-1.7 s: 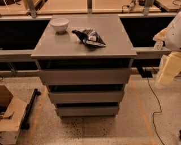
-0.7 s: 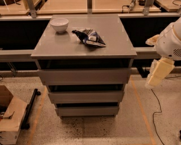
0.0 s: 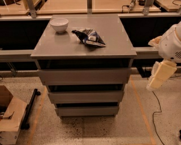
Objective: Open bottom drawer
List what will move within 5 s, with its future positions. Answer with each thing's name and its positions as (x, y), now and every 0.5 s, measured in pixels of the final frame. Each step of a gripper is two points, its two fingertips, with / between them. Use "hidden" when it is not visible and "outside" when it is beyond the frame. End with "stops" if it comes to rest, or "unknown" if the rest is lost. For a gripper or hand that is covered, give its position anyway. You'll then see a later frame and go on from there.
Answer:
robot gripper: (149, 44)/(150, 89) (140, 54)/(138, 95) (129, 67)/(127, 102) (127, 68)/(127, 104) (127, 75)/(127, 109) (128, 83)/(127, 115) (130, 85)/(128, 115) (129, 88)/(126, 118) (122, 93)/(118, 121) (117, 97)/(112, 123) (116, 100)/(110, 124)

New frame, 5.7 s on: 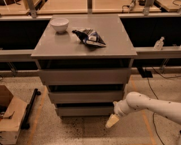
robot gripper: (114, 103)/(107, 126) (112, 104)/(105, 125) (109, 104)/(103, 124) (108, 105)/(102, 125) (107, 105)/(101, 123) (107, 104)/(101, 121) (107, 103)/(101, 119) (107, 103)/(100, 118) (106, 104)/(99, 119) (107, 107)/(100, 122) (107, 109)/(100, 124)

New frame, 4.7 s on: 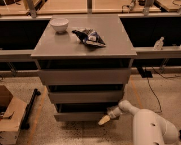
gray bottom drawer: (87, 113) (87, 113) (87, 113) (87, 114) (87, 117) (87, 120) (87, 121) (87, 120) (88, 123) (88, 124) (88, 125)
robot gripper: (107, 108)/(100, 123) (107, 109)/(100, 124) (107, 110)/(100, 122) (105, 112)/(101, 120) (105, 118)/(102, 124) (105, 124)/(103, 131) (105, 126)/(102, 133) (106, 125)/(102, 132) (108, 128)/(102, 137) (110, 132)/(102, 141) (110, 133)/(102, 142)

